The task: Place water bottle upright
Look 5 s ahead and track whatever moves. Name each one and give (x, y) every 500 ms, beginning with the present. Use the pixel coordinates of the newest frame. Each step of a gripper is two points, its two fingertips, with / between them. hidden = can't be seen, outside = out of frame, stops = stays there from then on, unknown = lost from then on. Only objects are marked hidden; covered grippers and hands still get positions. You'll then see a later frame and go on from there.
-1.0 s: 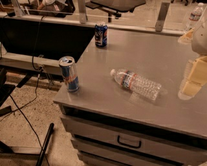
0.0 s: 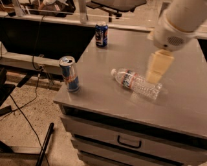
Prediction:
clear plastic water bottle: (136, 84) (136, 84) (136, 84) (137, 83) (137, 83) (137, 83) (137, 84) (141, 78) (150, 64) (156, 52) (156, 47)
robot gripper with yellow fingers: (149, 85)/(149, 37) (131, 80)/(133, 37) (124, 82)/(130, 43) (120, 88)/(128, 51) (114, 92)/(123, 57) (114, 93)/(122, 63) (118, 89)/(123, 72) (122, 82)/(127, 65) (132, 66)/(136, 51) (136, 52)/(141, 37) (139, 44)/(143, 31)

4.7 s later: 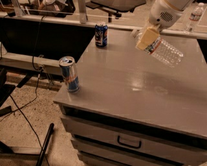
clear plastic water bottle: (158, 48) (155, 46) (152, 45) (151, 43) (153, 39) (153, 38) (153, 40) (152, 42) (150, 48) (148, 52) (148, 54)
robot gripper with yellow fingers: (138, 47)/(143, 33) (139, 43)/(144, 29) (141, 39)/(144, 26) (144, 34)/(147, 23) (150, 29)/(153, 19) (151, 28)/(153, 18) (149, 33)/(151, 20) (149, 38)/(149, 24) (148, 43)/(148, 30) (148, 49)/(146, 33) (152, 55)/(146, 30)

